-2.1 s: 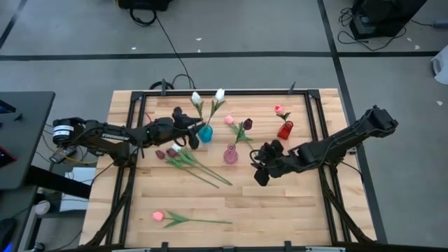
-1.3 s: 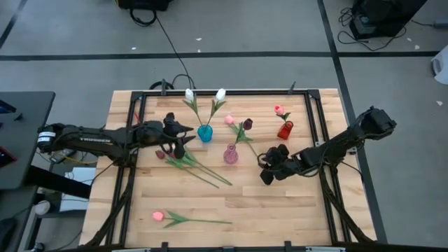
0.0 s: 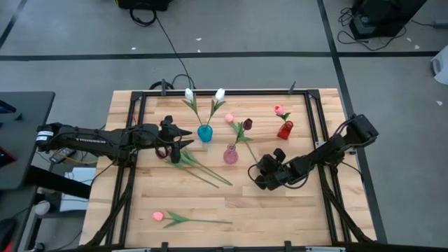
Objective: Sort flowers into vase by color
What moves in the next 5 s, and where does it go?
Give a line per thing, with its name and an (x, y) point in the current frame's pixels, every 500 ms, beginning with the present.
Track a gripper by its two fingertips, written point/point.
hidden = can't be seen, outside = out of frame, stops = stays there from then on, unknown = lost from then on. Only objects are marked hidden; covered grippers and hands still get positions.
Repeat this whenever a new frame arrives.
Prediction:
pink tulip: (244, 139) (240, 145) (243, 149) (251, 155) (251, 156) (252, 157) (257, 153) (268, 142) (278, 131) (287, 115) (293, 96)
robot's right gripper: (257, 166)/(259, 163) (262, 168)/(262, 168) (267, 161)/(267, 161) (275, 153)/(275, 153) (262, 170)/(264, 166) (253, 164)/(256, 159) (252, 159)/(254, 156) (270, 162)/(270, 162) (281, 155)/(281, 155) (289, 113)/(289, 113) (294, 103)/(294, 103)

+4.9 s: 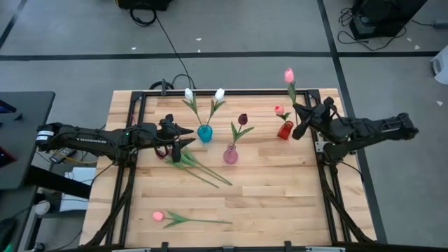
pink tulip: (293, 97) (294, 93) (293, 92) (288, 100) (283, 108) (280, 112) (278, 113) (275, 114) (268, 112) (263, 110) (263, 110)
red glass vase: (285, 130) (285, 130) (285, 130) (285, 130) (285, 130) (284, 130) (283, 129) (282, 129) (277, 128) (274, 127) (274, 127)
pink tulip: (283, 117) (283, 117) (283, 117) (283, 117) (283, 118) (283, 117) (281, 116) (279, 115) (273, 113) (268, 111) (268, 111)
robot's right gripper: (293, 105)/(294, 104) (295, 97)/(296, 97) (293, 96)/(293, 96) (287, 103)/(288, 103) (284, 112)/(288, 109) (291, 127)/(296, 122) (290, 136)/(295, 132) (281, 133)/(288, 127) (275, 134)/(281, 127) (277, 130)/(284, 124) (254, 160)/(255, 150)

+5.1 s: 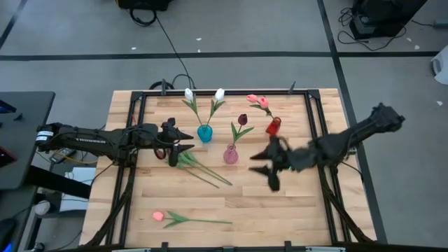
white tulip: (199, 163) (199, 163) (199, 163) (199, 163) (201, 162) (202, 162) (202, 162) (202, 163) (200, 160) (198, 156) (196, 151)
robot's left gripper: (193, 138)/(194, 146) (194, 144)/(194, 151) (193, 154)/(192, 161) (193, 159)/(191, 166) (191, 166)/(189, 174) (192, 164)/(190, 172) (191, 165)/(190, 172) (191, 166)/(189, 173) (191, 165)/(189, 173) (200, 160)/(199, 168) (203, 151)/(201, 160)
robot's right gripper: (249, 168)/(250, 158) (231, 185)/(235, 177) (224, 185)/(228, 178) (227, 181)/(227, 181) (225, 172)/(225, 172) (219, 180)/(222, 175) (222, 176)/(224, 172) (225, 175)/(225, 175) (228, 172)/(228, 172) (229, 166)/(229, 166) (223, 169)/(223, 169)

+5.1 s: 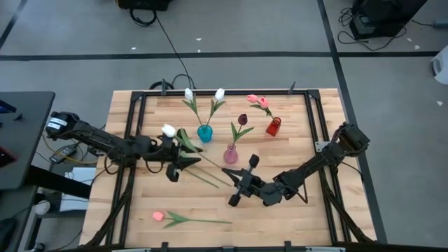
white tulip: (195, 150) (195, 148) (192, 139) (183, 122) (188, 121) (196, 120) stops
white tulip: (215, 109) (215, 109) (215, 109) (215, 109) (215, 109) (213, 105) (214, 99) stops
robot's left gripper: (202, 151)/(201, 159) (202, 153)/(202, 153) (193, 136)/(193, 137) (189, 121)/(189, 121) (192, 120)/(192, 120) (201, 119)/(201, 119) (202, 116)/(204, 121) (186, 115)/(190, 123) (180, 125)/(182, 133) (183, 139)/(184, 148) (184, 145)/(184, 154)
robot's right gripper: (222, 169)/(222, 169) (218, 171)/(220, 166) (228, 171)/(233, 162) (228, 170)/(233, 161) (227, 171)/(233, 162) (227, 173)/(232, 164) (227, 173)/(232, 164) (221, 179)/(225, 170) (221, 187)/(224, 179) (231, 186)/(231, 185) (237, 182)/(237, 182)

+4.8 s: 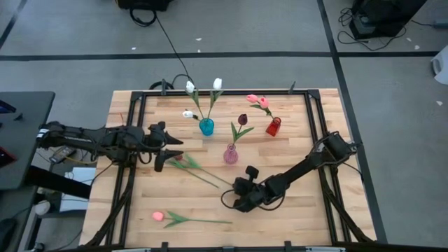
white tulip: (197, 119) (197, 119) (197, 119) (197, 119) (197, 119) (197, 119) (197, 119) (202, 120) (206, 122) stops
dark purple tulip: (202, 169) (202, 154) (191, 145) (185, 146) (188, 147) (192, 148) (193, 137) (202, 133) (210, 135) (218, 136) (222, 138)
robot's left gripper: (183, 143)/(183, 152) (189, 154)/(188, 162) (193, 156)/(192, 164) (192, 147)/(190, 156) (193, 146)/(193, 147) (199, 149)/(199, 149) (204, 137)/(204, 137) (213, 134)/(213, 134) (220, 137)/(220, 137) (225, 138)/(225, 138) (225, 136)/(226, 141)
robot's right gripper: (236, 188)/(236, 188) (235, 174)/(235, 173) (227, 168)/(227, 168) (224, 170)/(224, 170) (222, 173)/(223, 172) (230, 165)/(234, 159) (247, 163)/(252, 157) (243, 169)/(248, 162) (236, 181)/(239, 174) (235, 173)/(239, 166) (231, 167)/(235, 160)

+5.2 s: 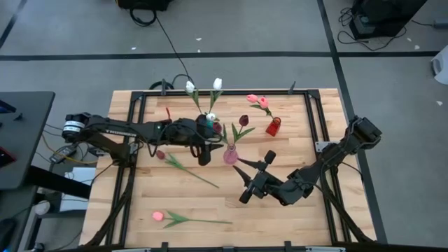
dark purple tulip: (185, 169) (185, 169) (185, 169) (185, 169) (186, 169) (186, 169) (190, 157) (194, 147) (193, 153) (189, 158) (188, 161)
robot's left gripper: (221, 137)/(223, 145) (206, 146)/(207, 155) (194, 154)/(194, 164) (189, 158)/(189, 168) (183, 157)/(182, 167) (183, 158)/(182, 168) (183, 159)/(182, 168) (190, 164)/(189, 174) (199, 156)/(199, 165) (202, 159)/(201, 167) (202, 162)/(202, 162)
robot's right gripper: (233, 166)/(237, 159) (225, 179)/(229, 168) (203, 189)/(206, 177) (191, 187)/(194, 178) (192, 176)/(195, 170) (198, 176)/(198, 176) (204, 172)/(204, 172) (213, 160)/(213, 160) (209, 168)/(209, 168) (205, 169)/(206, 169) (202, 175)/(206, 169)

